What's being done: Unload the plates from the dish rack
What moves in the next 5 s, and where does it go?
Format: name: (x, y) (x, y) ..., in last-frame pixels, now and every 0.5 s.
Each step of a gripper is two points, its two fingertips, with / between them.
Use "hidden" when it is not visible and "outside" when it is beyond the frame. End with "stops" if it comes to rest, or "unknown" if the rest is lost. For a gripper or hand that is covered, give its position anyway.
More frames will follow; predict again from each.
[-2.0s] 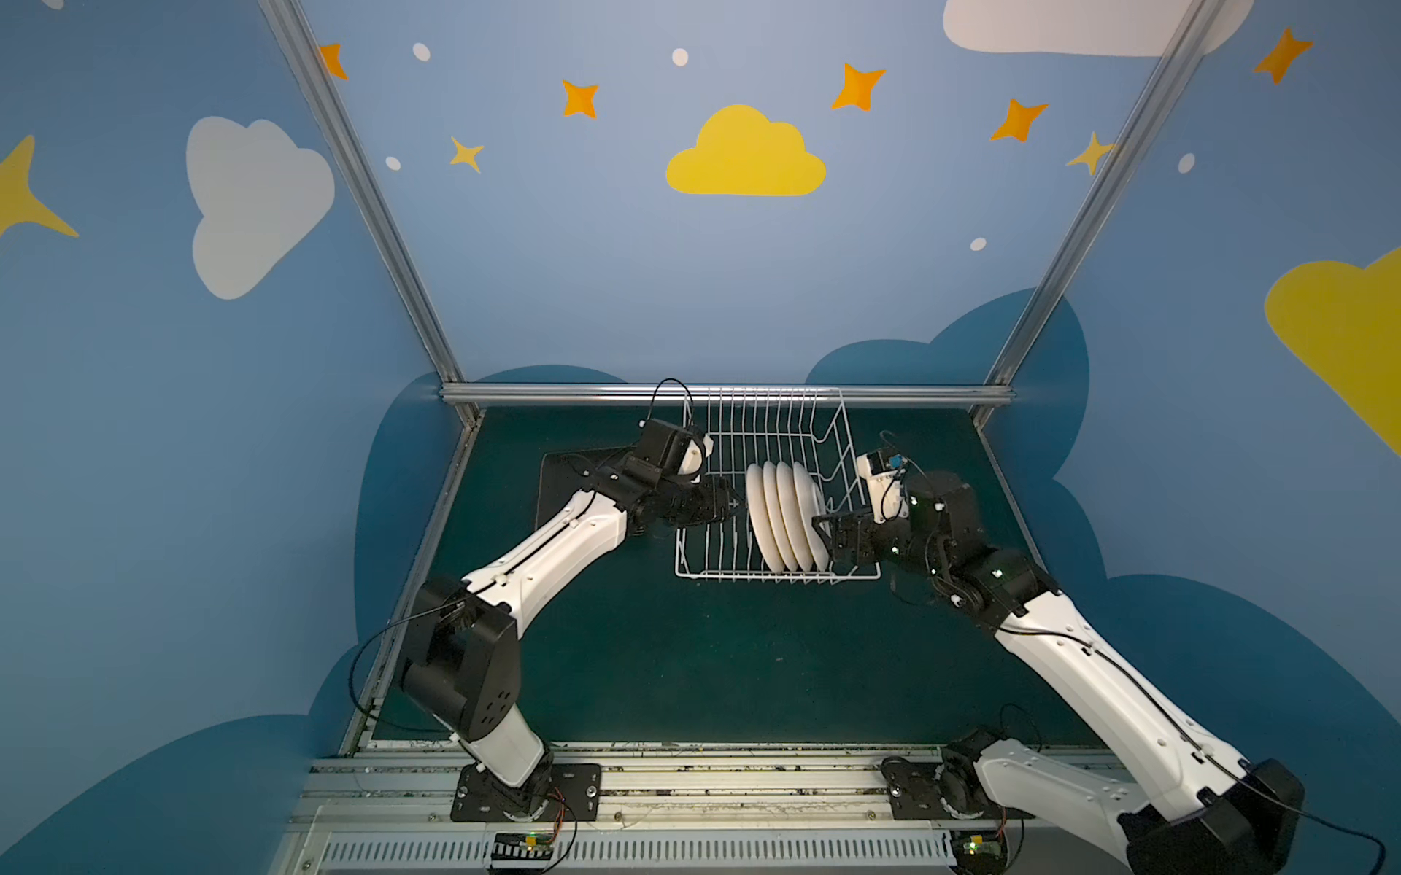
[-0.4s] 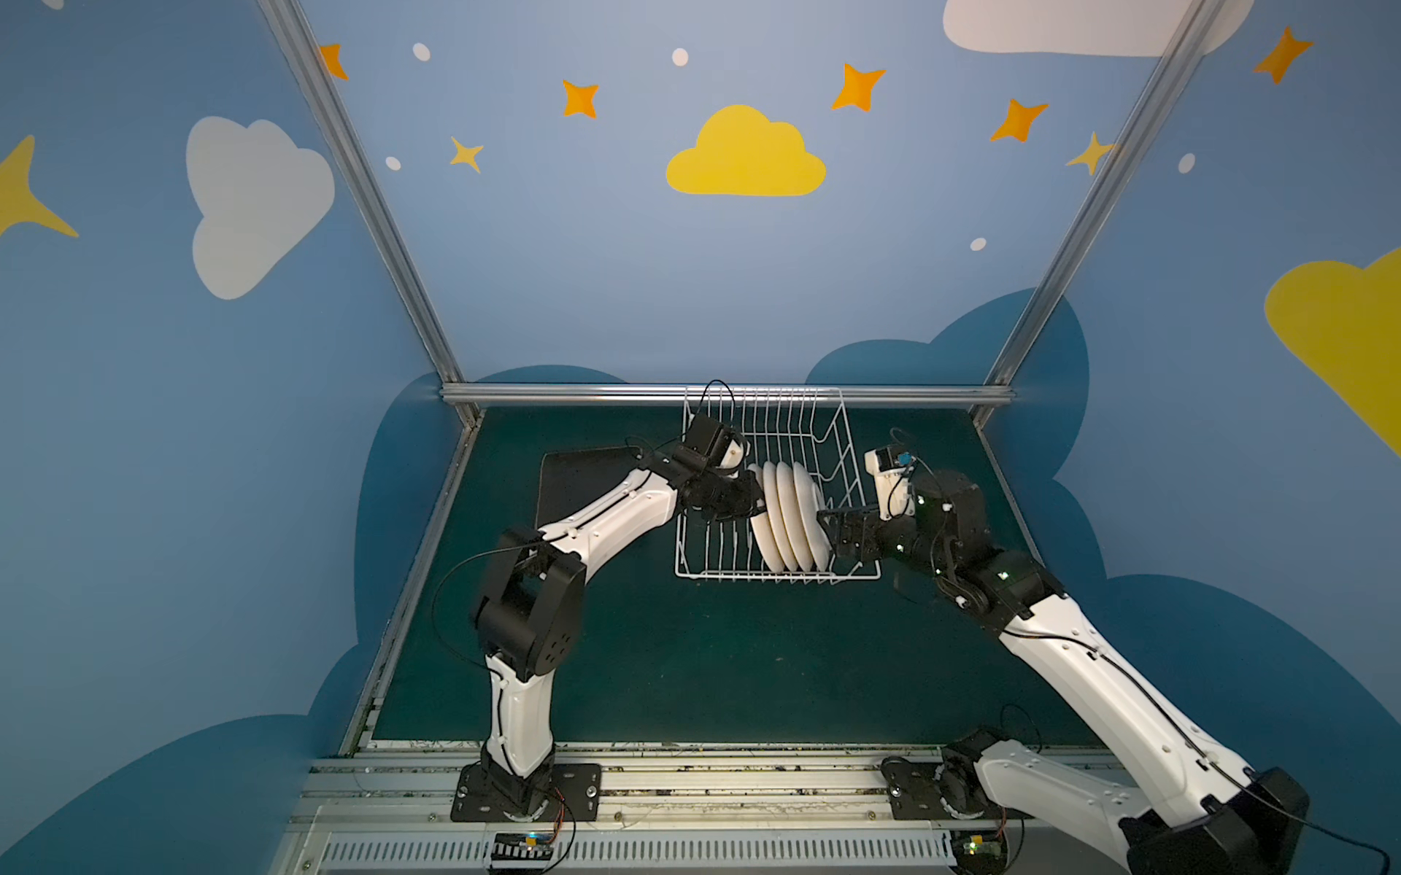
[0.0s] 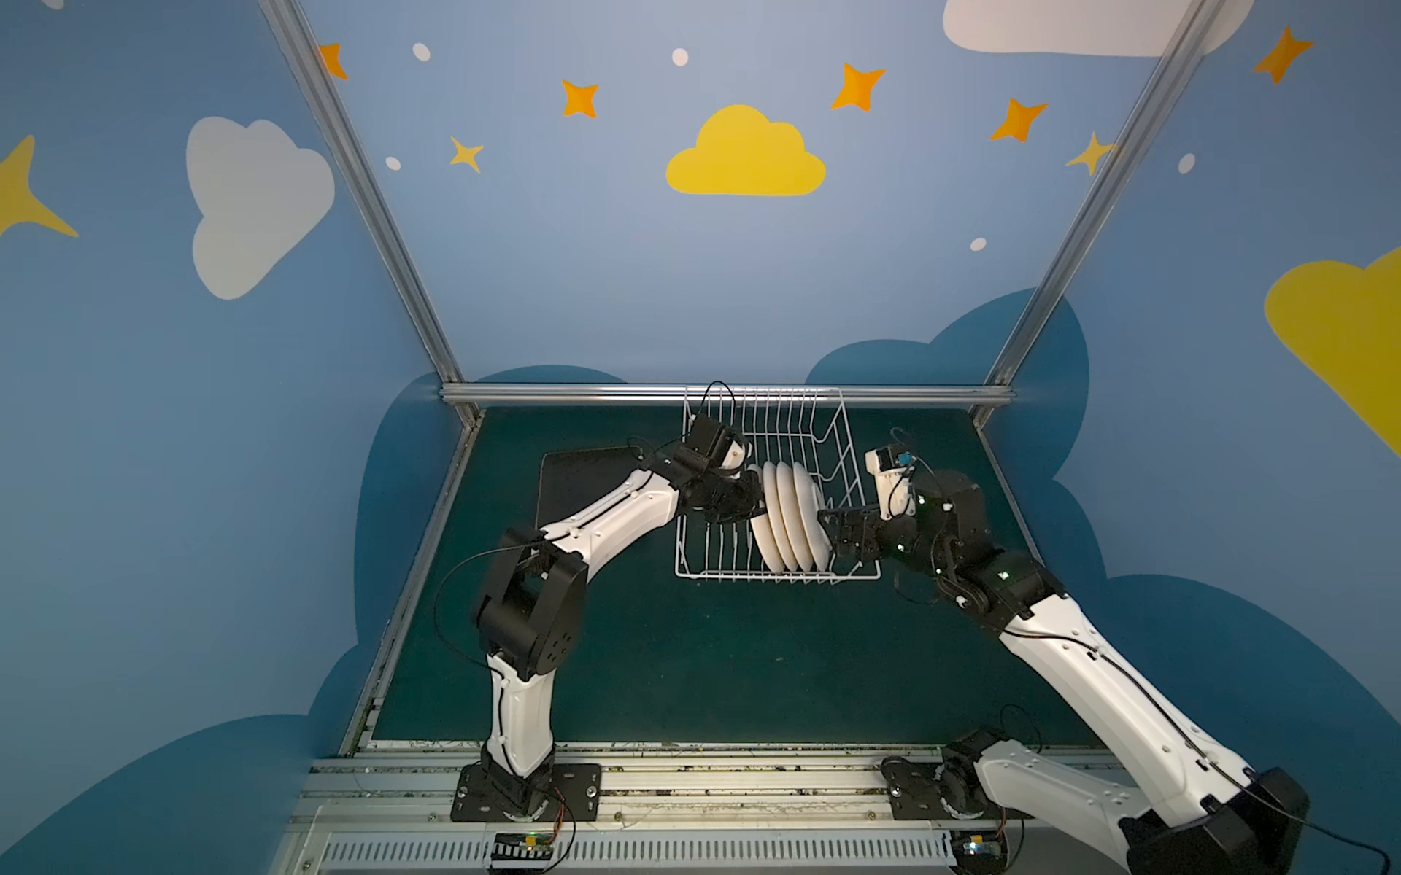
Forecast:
white plate with orange sunburst: (764, 518) (766, 516) (760, 499) (738, 483) (720, 468) (700, 424) (717, 435) (717, 449) (726, 458) (730, 461) (741, 460)
robot's left gripper: (761, 501)/(767, 500) (767, 501)/(769, 500) (759, 481)/(760, 480) (737, 464)/(738, 464) (718, 452)/(719, 451) (698, 428)/(700, 429) (701, 457)/(703, 459) (698, 474)/(699, 476) (706, 478)/(707, 480) (710, 482)/(710, 488) (691, 446)/(711, 500)
robot's right gripper: (821, 515)/(866, 507) (821, 515)/(867, 507) (823, 514)/(868, 507) (822, 510)/(868, 504) (818, 502)/(863, 496) (822, 461)/(864, 467) (813, 419)/(845, 433) (788, 407)/(809, 426) (758, 443)/(774, 455) (764, 462)/(766, 464) (779, 464)/(780, 466)

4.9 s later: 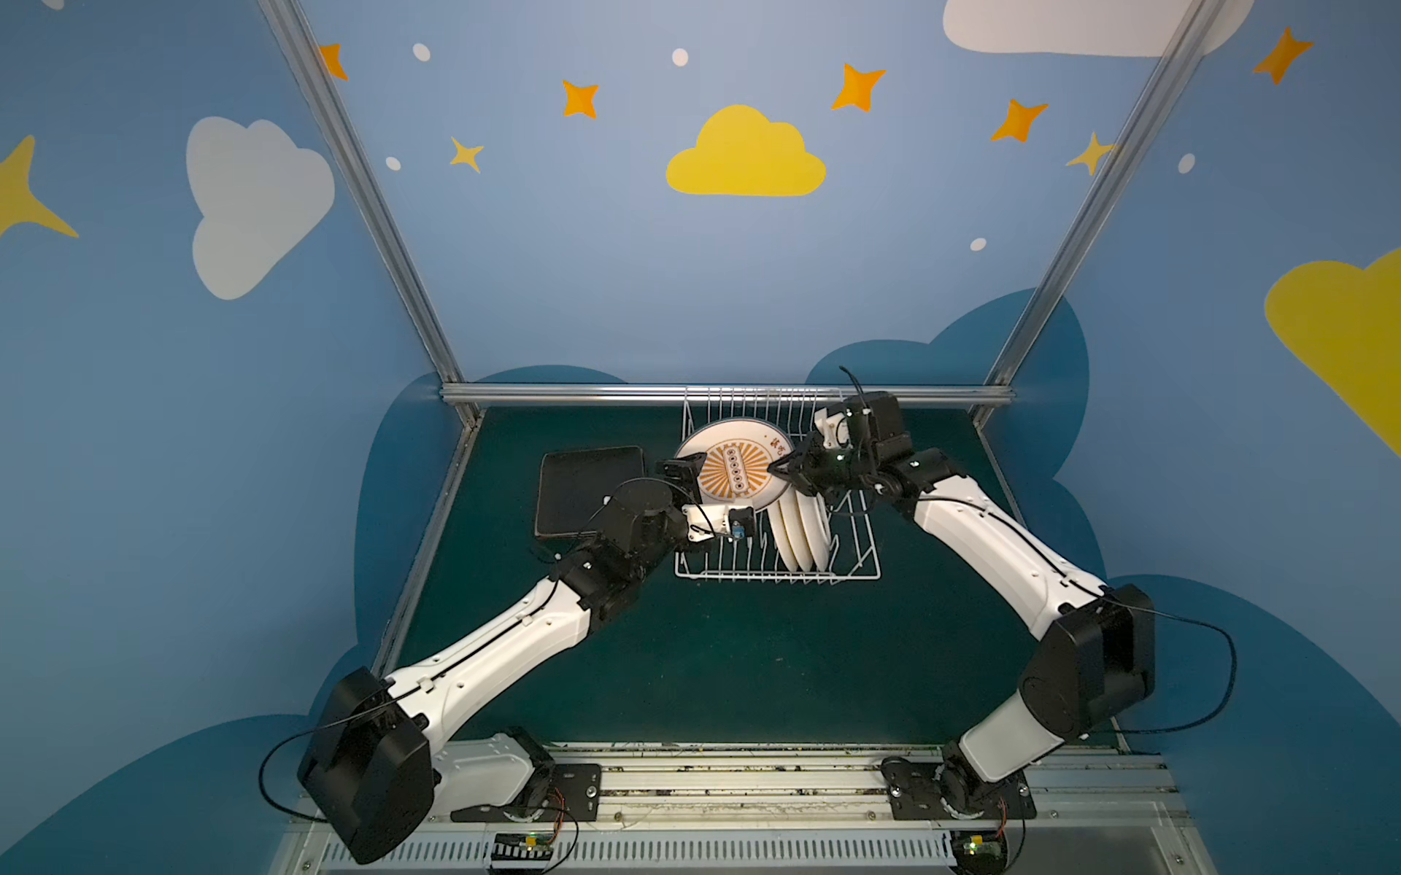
white plate with orange sunburst: (736, 466) (764, 435) (762, 437) (759, 440) (756, 442) (735, 438) (714, 433) (661, 499) (676, 606) (698, 641) (696, 654)
robot's left gripper: (699, 447)/(712, 500) (630, 419)/(684, 453) (674, 445)/(702, 429) (711, 441)/(725, 427) (723, 448)/(728, 444) (720, 447)/(722, 446) (681, 437)/(682, 435) (625, 500)/(626, 499) (639, 602)/(641, 601) (663, 635)/(665, 634) (664, 648)/(666, 647)
robot's right gripper: (770, 468)/(771, 470) (801, 441)/(802, 443) (799, 442)/(800, 443) (796, 443)/(797, 444) (792, 446)/(793, 448) (785, 441)/(796, 453) (788, 449)/(816, 463) (798, 474)/(831, 472) (803, 495)/(837, 488) (811, 493)/(847, 485) (813, 496)/(851, 489)

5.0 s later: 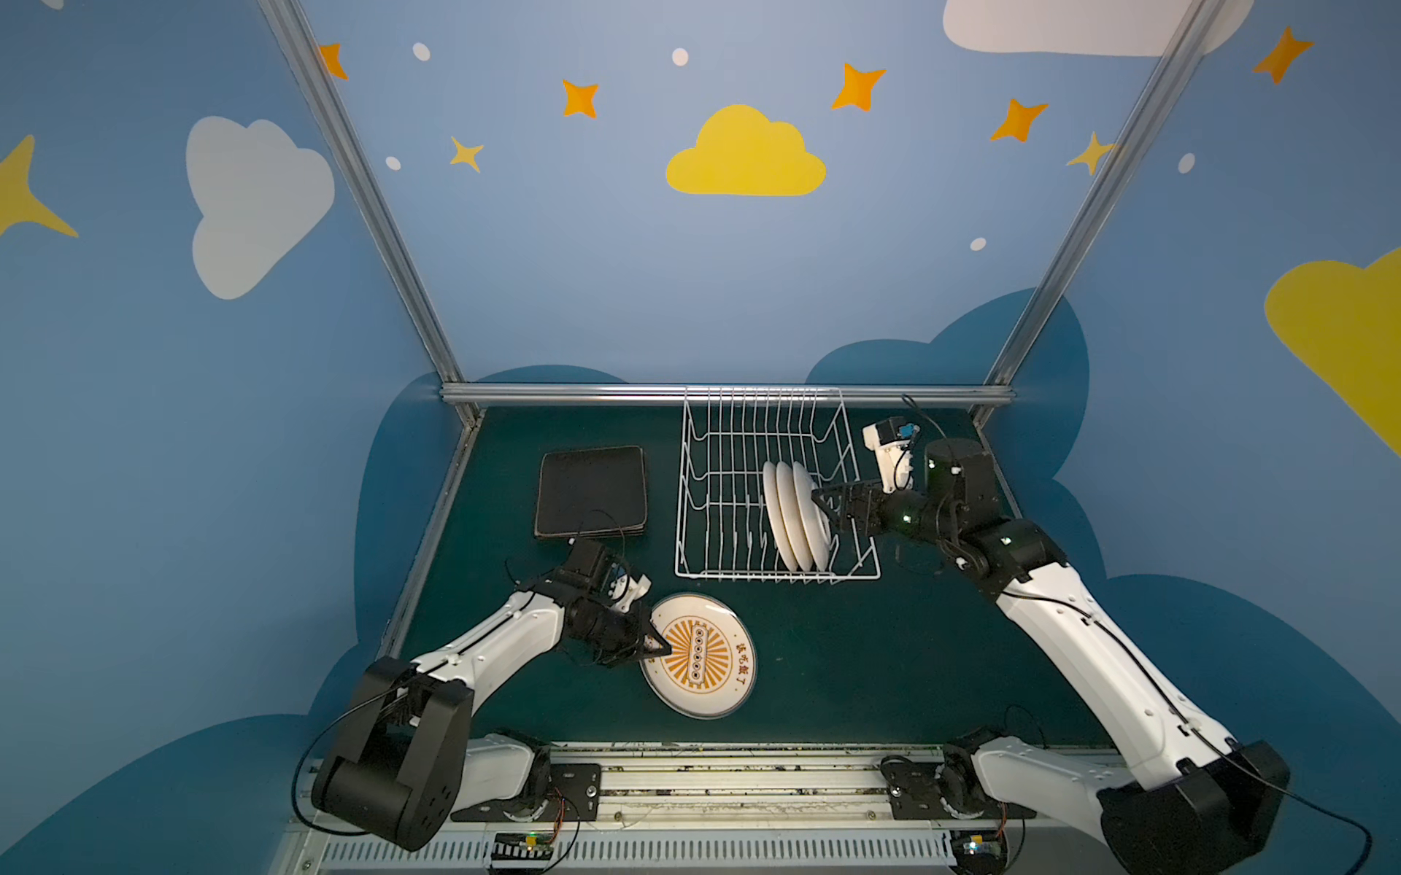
robot's left gripper: (664, 648)/(666, 647) (661, 654)/(673, 647) (653, 649)/(684, 631) (629, 638)/(672, 616) (609, 561)/(656, 542) (661, 495)/(707, 483) (723, 499)/(759, 489) (745, 497)/(765, 492) (755, 495)/(772, 491) (771, 494)/(779, 492) (782, 492)/(783, 492)
robot's right gripper: (813, 496)/(851, 489) (811, 495)/(849, 489) (809, 494)/(847, 487) (808, 496)/(846, 489) (814, 489)/(854, 484) (818, 495)/(862, 490) (835, 495)/(881, 493) stops

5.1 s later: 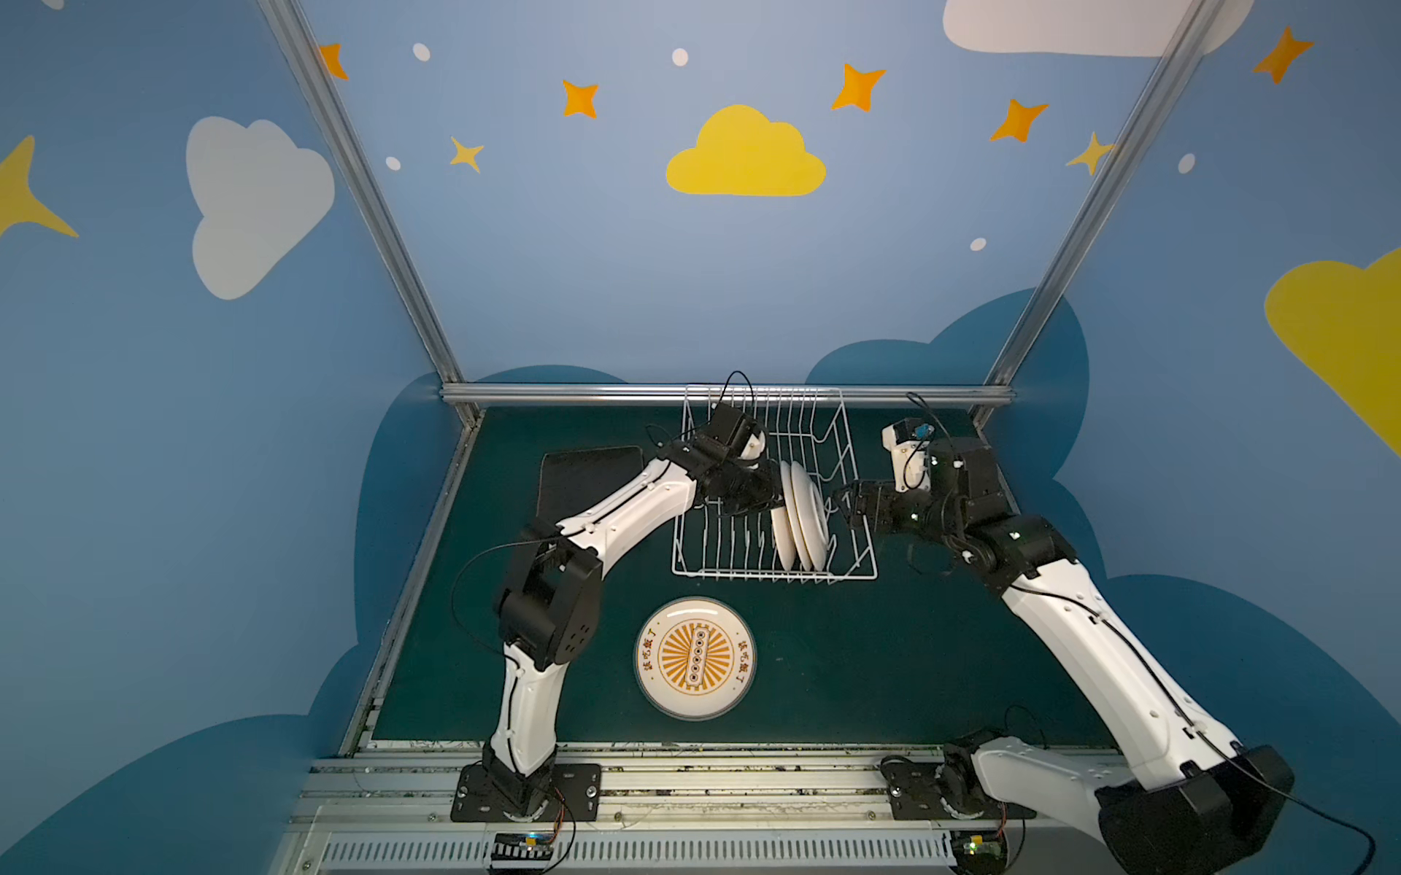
white plate with orange sunburst: (781, 516) (784, 512) (767, 488) (744, 481) (724, 458) (712, 438) (715, 451) (719, 463) (722, 468) (721, 465) (741, 463)
robot's left gripper: (781, 492)/(783, 492) (782, 485)/(783, 485) (767, 460)/(768, 460) (738, 452)/(740, 452) (722, 441)/(723, 441) (704, 446)/(705, 446) (702, 477)/(703, 479) (703, 488)/(703, 489) (705, 494)/(705, 495) (705, 483)/(706, 499) (688, 451)/(710, 506)
robot's right gripper: (835, 494)/(881, 493) (835, 494)/(881, 493) (835, 488)/(880, 488) (820, 482)/(861, 485) (820, 470)/(860, 476) (816, 445)/(850, 459) (794, 424)/(820, 446) (766, 436)/(790, 454) (754, 464)/(767, 472) (758, 464)/(759, 465) (779, 459)/(780, 460)

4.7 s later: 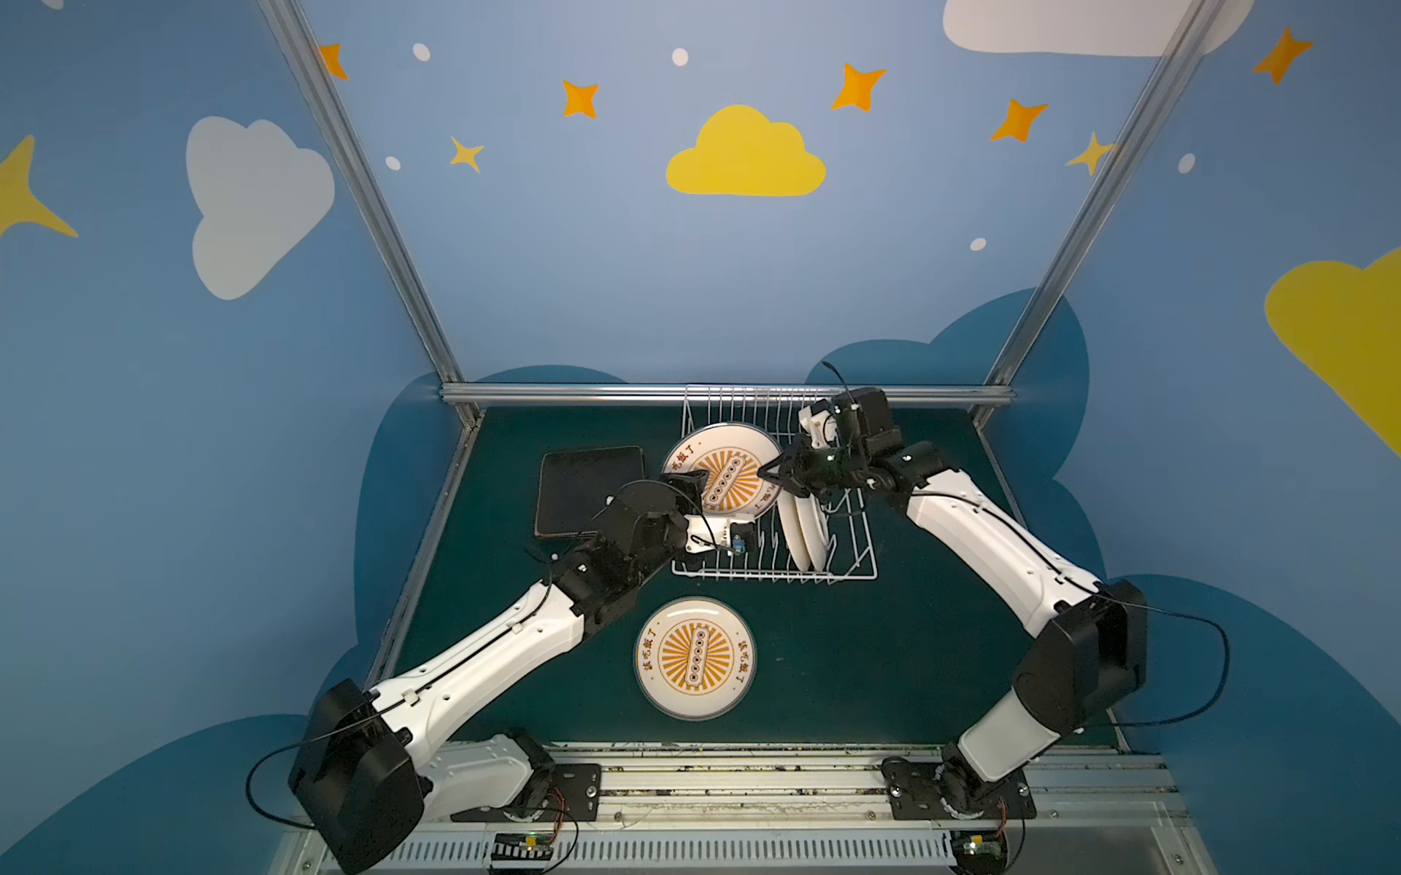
white plate with orange sunburst: (725, 475) (751, 456) (760, 450) (758, 452) (756, 455) (752, 456) (747, 458) (741, 463) (717, 505) (686, 584) (674, 641)
robot's left gripper: (702, 465)/(707, 509) (671, 448)/(708, 501) (612, 439)/(669, 445) (659, 468)/(697, 451) (704, 463)/(725, 447) (713, 456)/(724, 446) (713, 453)/(716, 450) (707, 451)/(708, 450) (678, 485)/(680, 483) (643, 577)/(644, 576) (634, 641)/(636, 640)
robot's right gripper: (760, 472)/(761, 473) (792, 450)/(793, 451) (798, 452)/(799, 453) (798, 451)/(798, 452) (794, 453)/(794, 453) (791, 457)/(792, 458) (784, 463)/(785, 463) (777, 455)/(786, 466) (787, 461)/(811, 468) (805, 499)/(834, 485) (801, 509)/(830, 493)

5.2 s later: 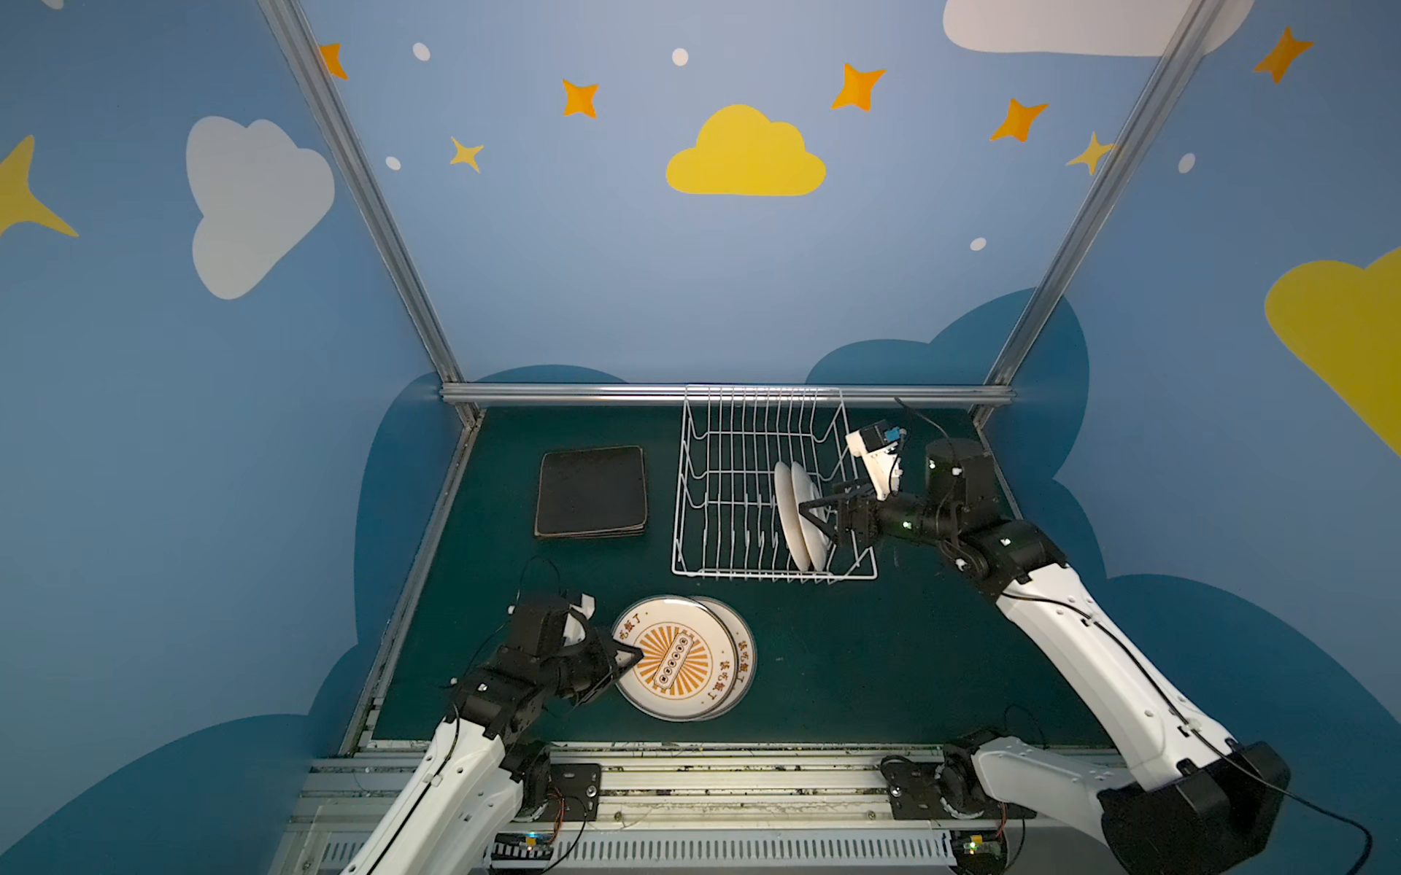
robot's left gripper: (636, 650)/(638, 649) (644, 645)/(646, 644) (647, 649)/(654, 643) (640, 652)/(665, 631) (635, 646)/(672, 618) (631, 646)/(674, 620) (624, 642)/(672, 619) (610, 640)/(661, 618) (621, 572)/(673, 553) (687, 505)/(729, 493) (751, 486)/(777, 480)
robot's right gripper: (800, 509)/(831, 492) (798, 510)/(829, 493) (794, 511)/(826, 496) (791, 513)/(822, 498) (789, 513)/(821, 499) (787, 512)/(819, 499) (788, 512)/(819, 498) (787, 508)/(819, 495) (802, 496)/(840, 484) (829, 489)/(874, 483) (837, 504)/(882, 501)

